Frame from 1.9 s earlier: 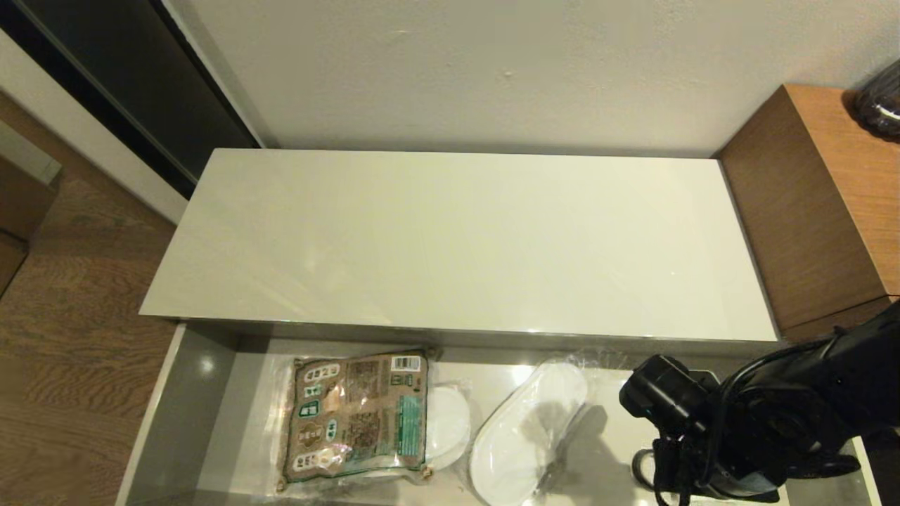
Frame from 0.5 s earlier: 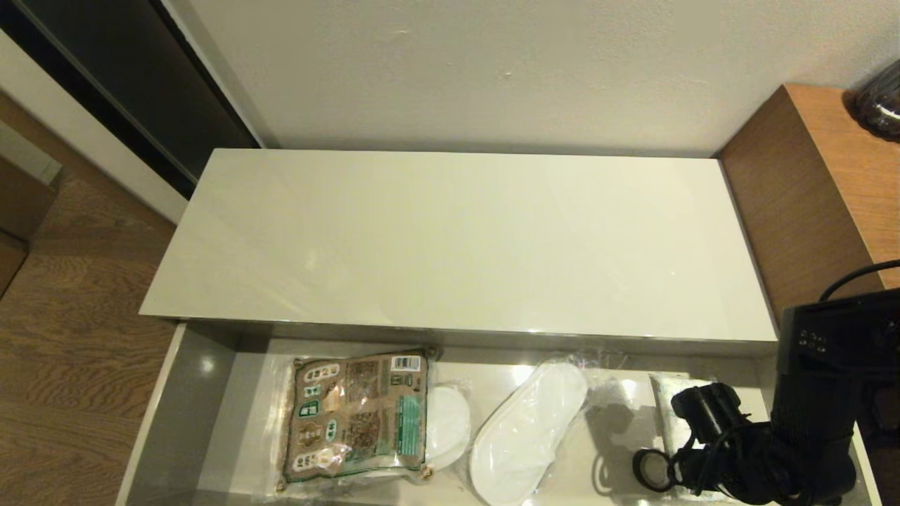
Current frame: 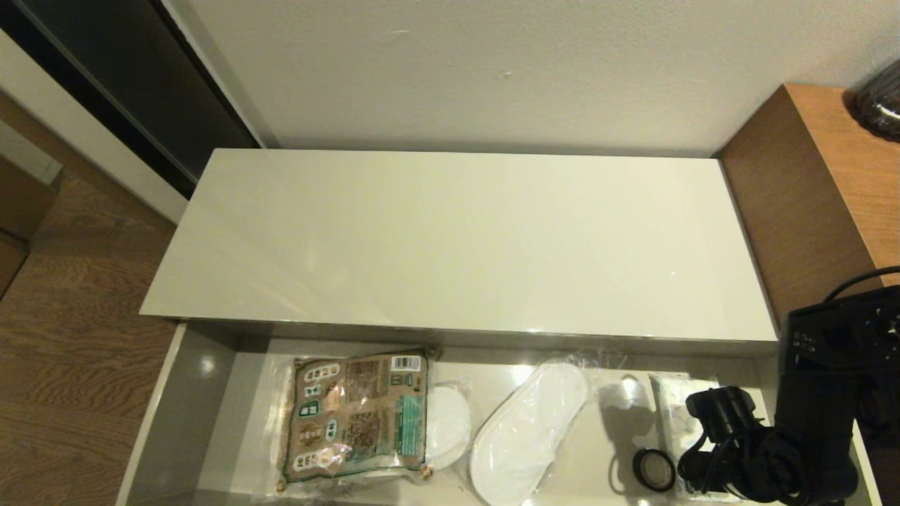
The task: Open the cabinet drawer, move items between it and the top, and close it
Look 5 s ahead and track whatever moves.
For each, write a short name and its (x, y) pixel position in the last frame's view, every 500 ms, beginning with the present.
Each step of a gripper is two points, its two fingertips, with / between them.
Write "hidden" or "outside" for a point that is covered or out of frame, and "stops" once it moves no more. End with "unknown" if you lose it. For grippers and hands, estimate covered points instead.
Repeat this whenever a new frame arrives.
white plastic packet: (696, 436) (696, 436) (697, 436) (699, 437) (703, 439) (705, 437) (715, 432) (718, 439) (721, 445) (735, 428) (760, 386)
robot's right gripper: (686, 472)/(750, 474) (663, 468)/(726, 473) (661, 466)/(725, 474) (658, 454)/(722, 464) (667, 457)/(733, 469) (669, 450)/(734, 460) (679, 426)/(743, 436) (694, 429)/(734, 435) (705, 447)/(734, 451) (709, 462)/(739, 465) (702, 408)/(733, 408)

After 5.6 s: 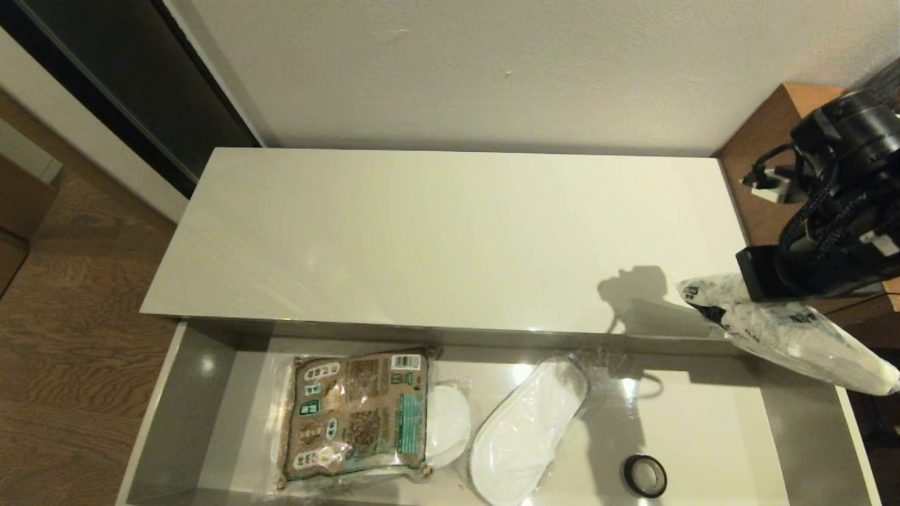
white plastic packet: (790, 335) (750, 315) (711, 296) (695, 288) stops
robot's right gripper: (730, 296)/(745, 295) (716, 251)/(731, 249) (674, 228)/(721, 218) (688, 251)/(762, 234) (768, 345)/(814, 335) (801, 452)/(804, 452) outside outside outside outside outside

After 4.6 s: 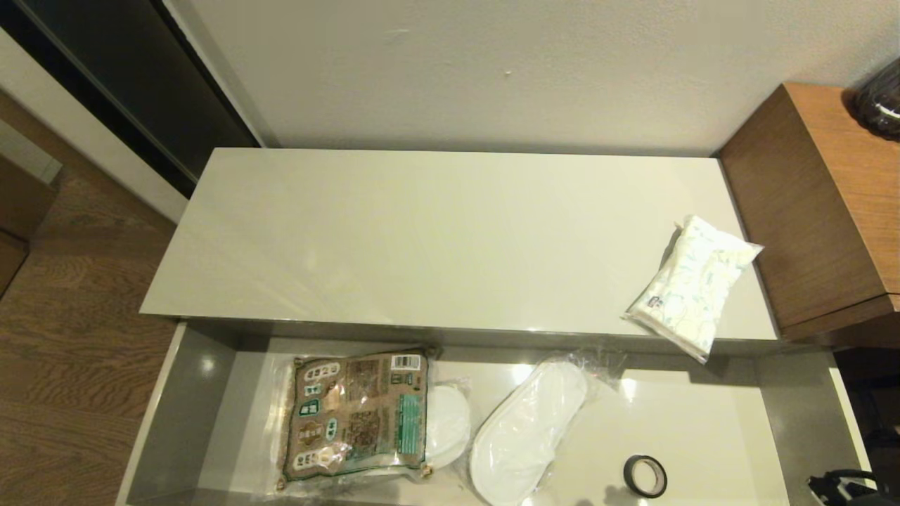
glossy white cabinet drawer: (498, 429) (498, 429) (498, 429) (498, 429) (498, 429) (498, 429) (498, 429) (498, 429) (498, 428) (498, 426) (499, 404)

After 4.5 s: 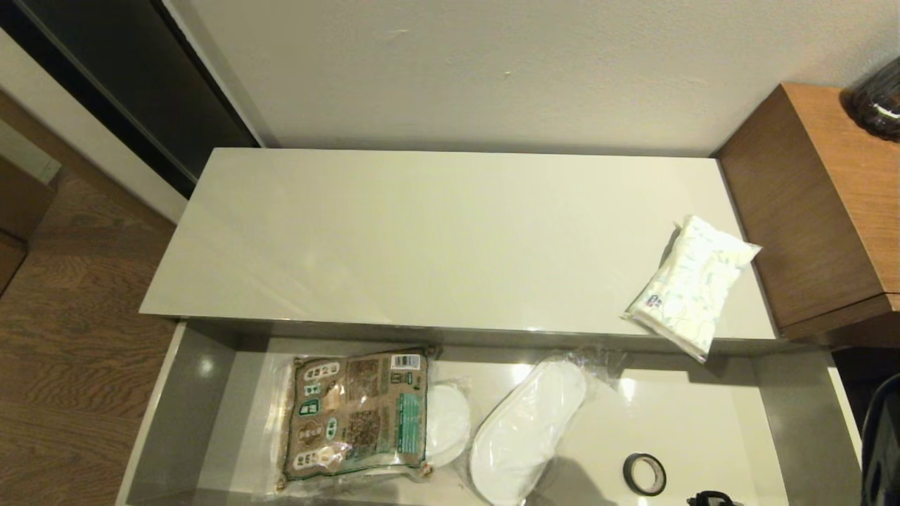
glossy white cabinet drawer: (498, 426) (499, 402) (500, 379) (501, 357) (501, 350) stops
robot's right gripper: outside outside (657, 431)/(659, 432) (652, 366)/(654, 367) (681, 355)/(683, 356) (849, 395)/(852, 396) outside outside outside outside outside

